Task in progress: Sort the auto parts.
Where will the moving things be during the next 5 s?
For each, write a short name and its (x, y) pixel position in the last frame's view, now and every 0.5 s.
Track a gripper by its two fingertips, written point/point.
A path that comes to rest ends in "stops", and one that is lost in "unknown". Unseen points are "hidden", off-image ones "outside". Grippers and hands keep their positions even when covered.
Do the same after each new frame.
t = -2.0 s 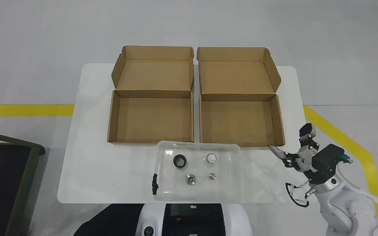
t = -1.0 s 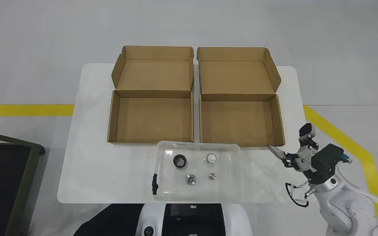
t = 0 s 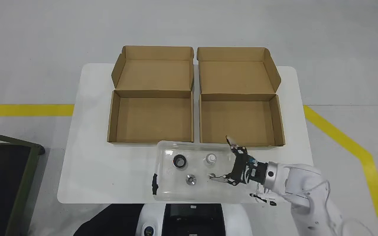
white spray bottle: (210, 159) (210, 159) (210, 159) (210, 159) (207, 156) (204, 153) (201, 149) (206, 128) (212, 112) (213, 110) (207, 114)
robot's right gripper: (210, 181)/(223, 139) (206, 187)/(214, 145) (205, 182)/(212, 149) (205, 171)/(210, 151) (205, 166)/(208, 156) (202, 168)/(204, 156) (197, 156)/(201, 141) (198, 132)/(203, 114) (210, 122)/(217, 101) (208, 124)/(214, 103) (204, 122)/(209, 107)

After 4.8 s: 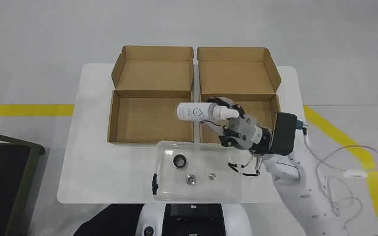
white spray bottle: (206, 112) (207, 117) (213, 116) (217, 117) (215, 119) stops
robot's right gripper: (203, 120)/(208, 104) (203, 122)/(208, 110) (215, 117)/(221, 109) (213, 118)/(219, 111) (210, 120)/(216, 113) (206, 128)/(222, 109) (205, 136)/(227, 101) (200, 171)/(212, 125) (209, 188)/(213, 144) (209, 188)/(211, 156) (210, 189)/(211, 164)

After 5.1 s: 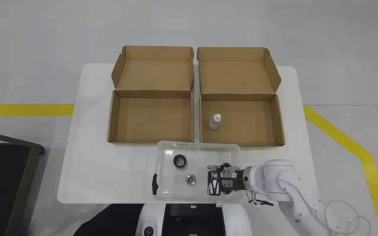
small metal part with yellowish cap: hidden hidden (207, 174) (204, 170) (203, 156) (206, 138) (212, 123) (225, 113) (216, 121) (211, 122) (225, 122)
robot's right gripper: (210, 189)/(210, 166) (210, 183)/(211, 168) (208, 178)/(208, 172) (203, 172)/(204, 165) (198, 162)/(200, 153) (196, 150)/(198, 139) (212, 122)/(217, 110) (223, 121)/(229, 107) (210, 128)/(216, 116) (204, 125)/(207, 116) (219, 123)/(223, 116)

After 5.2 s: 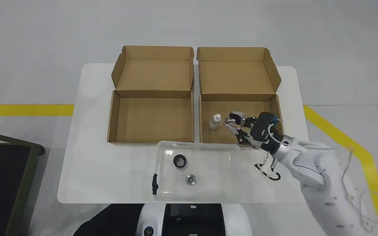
small metal part with yellowish cap: (230, 122) (233, 124) (232, 124) (231, 125) (232, 131) (231, 138) (227, 140) stops
robot's right gripper: (224, 123)/(228, 117) (228, 124)/(232, 119) (228, 122)/(231, 118) (226, 123)/(230, 119) (223, 125)/(232, 115) (226, 124)/(237, 110) (212, 146)/(220, 127) (195, 174)/(199, 154) (191, 185)/(193, 165) (190, 189)/(191, 169) (188, 191)/(189, 172)

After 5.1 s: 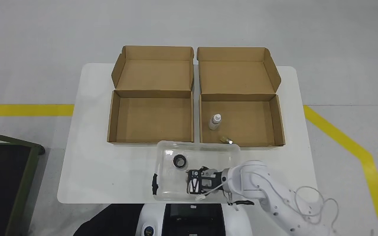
silver flanged metal part: hidden hidden (188, 173) (191, 163) (194, 143) (198, 126) (197, 120) (191, 119) (185, 118) (172, 129) (172, 129)
robot's right gripper: (188, 191)/(189, 172) (187, 186)/(187, 174) (186, 181)/(186, 169) (185, 174)/(187, 160) (188, 150)/(192, 133) (191, 132)/(198, 112) (197, 125)/(206, 102) (194, 130)/(203, 107) (178, 126)/(183, 109) (165, 137)/(170, 122) (165, 137)/(170, 122)

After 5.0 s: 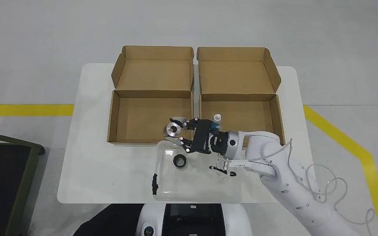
silver flanged metal part: (172, 129) (164, 127) (157, 126) hidden hidden hidden hidden hidden (155, 127) stops
robot's right gripper: (165, 137)/(170, 122) (158, 134)/(162, 121) (148, 132)/(152, 120) (144, 130)/(149, 120) (148, 129)/(152, 119) (148, 132)/(154, 118) (137, 135)/(144, 117) (144, 157)/(151, 124) (166, 177)/(169, 140) (177, 183)/(178, 146) (177, 180)/(178, 148)

